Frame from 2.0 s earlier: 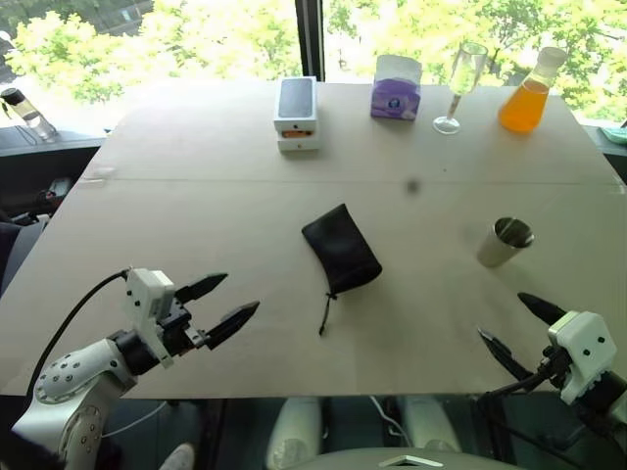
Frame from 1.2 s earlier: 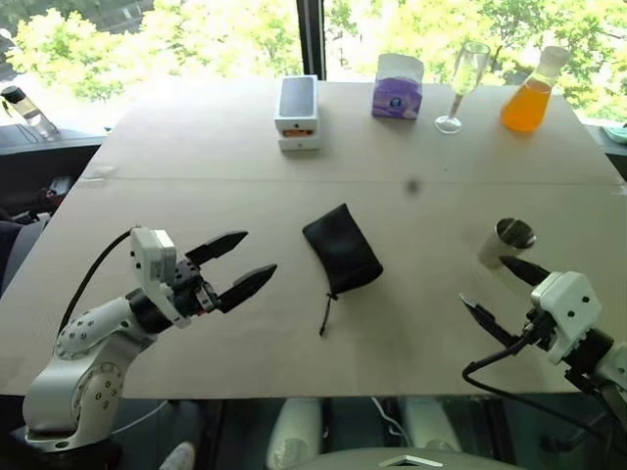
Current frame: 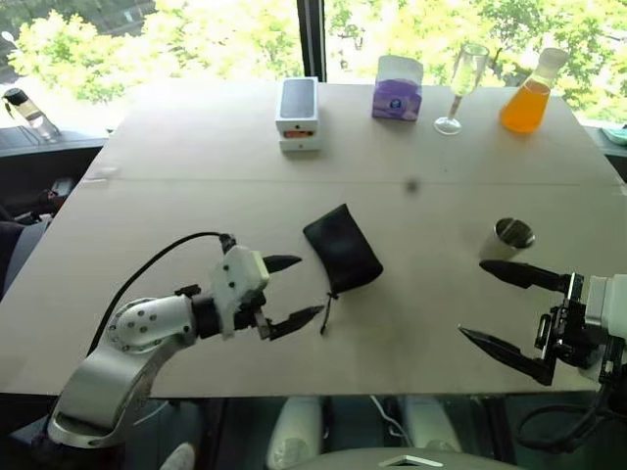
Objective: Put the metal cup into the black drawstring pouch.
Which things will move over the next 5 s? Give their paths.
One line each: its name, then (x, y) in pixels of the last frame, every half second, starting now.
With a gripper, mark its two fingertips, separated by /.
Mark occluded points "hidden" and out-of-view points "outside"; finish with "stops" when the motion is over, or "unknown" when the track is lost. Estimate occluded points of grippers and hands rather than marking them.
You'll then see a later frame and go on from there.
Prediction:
black drawstring pouch: (343, 250) (343, 250) (343, 248) (342, 242) (343, 237) (341, 234) (340, 234) (339, 239) (364, 234) (372, 237) (375, 236)
left gripper: (302, 258)/(324, 306) (331, 249)/(347, 293) (351, 244)/(360, 278) (359, 240)/(366, 266) (362, 238)/(367, 257) (366, 238)/(370, 249) (360, 239)/(362, 246) (349, 242)/(349, 248) (379, 240)/(379, 246) (388, 242)/(388, 248) (391, 241)/(391, 247)
right gripper: (479, 263)/(458, 327) (486, 276)/(464, 340) (491, 283)/(469, 350) (479, 264)/(456, 331) (468, 252)/(449, 316) (463, 253)/(444, 316) (465, 251)/(440, 307) (471, 246)/(439, 291) (506, 229)/(490, 260) (506, 233)/(493, 253) (506, 238)/(500, 246)

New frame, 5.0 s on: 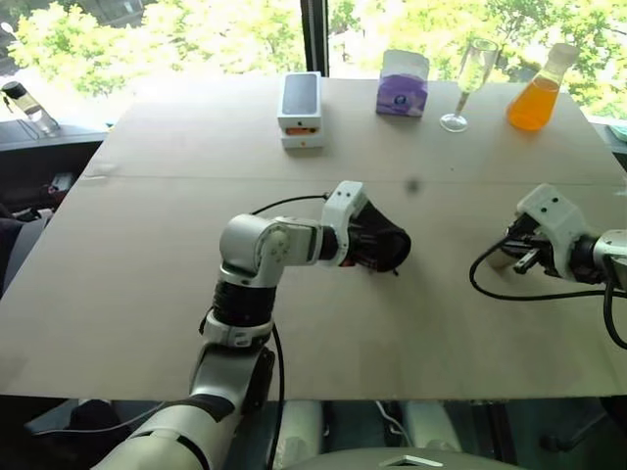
black drawstring pouch: (375, 236) (380, 234) (365, 235) (359, 228) (359, 221) (359, 214) (355, 198) (357, 196) (357, 199) (355, 206) (352, 211)
metal cup: (512, 246) (427, 248) (414, 237) (405, 234) (397, 232) (389, 230) (384, 212) hidden hidden hidden hidden
left gripper: (391, 241)/(391, 247) (400, 239)/(400, 246) (392, 246)/(392, 253) (389, 238)/(389, 245) (390, 229)/(390, 235) (392, 219)/(392, 225) (391, 190)/(392, 197) (395, 193)/(396, 200) (395, 198)/(396, 203) (393, 199)/(394, 203) (389, 206)/(391, 210)
right gripper: (506, 238)/(500, 246) (434, 239)/(429, 244) (419, 226)/(415, 229) (411, 222)/(407, 226) (402, 221)/(398, 226) (394, 220)/(390, 225) (391, 201)/(387, 206) (381, 206)/(377, 211) (371, 214)/(367, 221) (363, 221)/(357, 232) (356, 221)/(351, 236)

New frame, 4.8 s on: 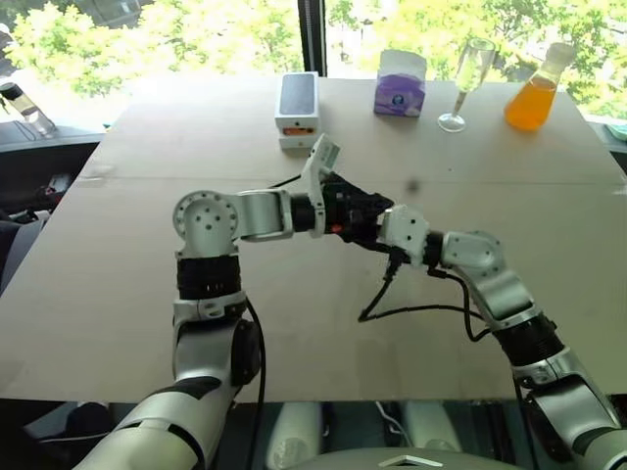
black drawstring pouch: (354, 208) (350, 216) (344, 221) (342, 231) (346, 236) (359, 228) (356, 218) stops
left gripper: (392, 201)/(394, 205) (385, 213)/(387, 219) (378, 214)/(380, 221) (373, 230)/(375, 236) (374, 238)/(375, 244) (385, 228)/(386, 234) (377, 221)/(378, 227) (377, 214)/(379, 221) (356, 185)/(360, 189) (320, 200)/(331, 210) (310, 223)/(325, 238)
right gripper: (357, 221)/(351, 236) (356, 222)/(350, 235) (350, 221)/(344, 233) (339, 228)/(334, 240) (337, 233)/(332, 245) (352, 230)/(346, 243) (361, 221)/(356, 233) (387, 218)/(375, 237) (415, 232)/(389, 261) (392, 237)/(366, 266) (374, 239)/(348, 270)

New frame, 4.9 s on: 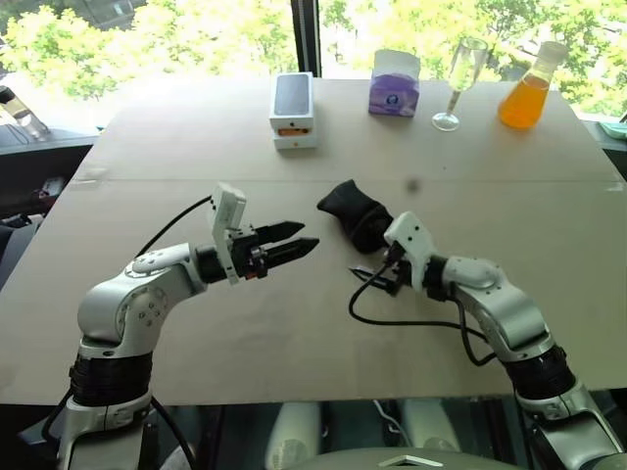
black drawstring pouch: (357, 215) (358, 215) (359, 215) (358, 216) (355, 217) (351, 217) (353, 217) (371, 203) (388, 190) (392, 188) (393, 190)
left gripper: (305, 225)/(320, 240) (330, 216)/(344, 231) (356, 206)/(369, 221) (344, 208)/(356, 226) (292, 238)/(301, 264) (273, 266)/(278, 297) (284, 264)/(292, 295) (338, 212)/(357, 241) (386, 167)/(406, 193) (403, 163)/(419, 187) (412, 168)/(425, 190)
right gripper: (374, 238)/(348, 268) (371, 242)/(349, 275) (369, 245)/(349, 282) (375, 249)/(356, 282) (382, 257)/(360, 288) (369, 258)/(356, 273) (370, 256)/(365, 263) (400, 197)/(399, 204) (415, 151)/(413, 161) stops

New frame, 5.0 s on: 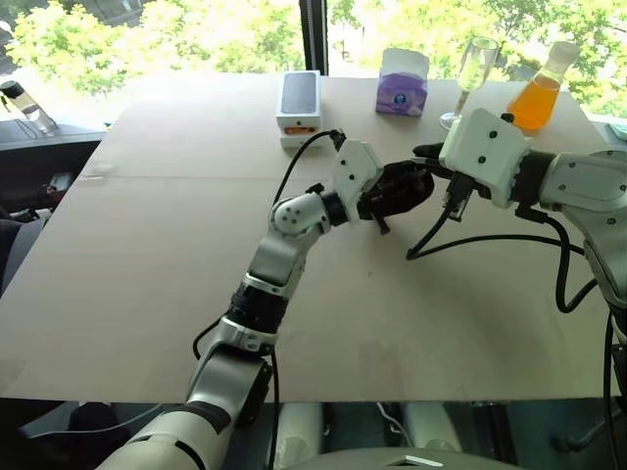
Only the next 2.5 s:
black drawstring pouch: (393, 190) (382, 198) (371, 211) (367, 223) (374, 225) (380, 227)
left gripper: (412, 168)/(425, 190) (398, 180)/(410, 198) (383, 197)/(395, 214) (378, 214)/(389, 233) (386, 218)/(396, 234) (394, 221)/(404, 235)
right gripper: (412, 149)/(411, 159) (452, 137)/(449, 146) (507, 132)/(504, 140) (529, 153)/(525, 162) (464, 201)/(456, 213) (399, 249)/(387, 264)

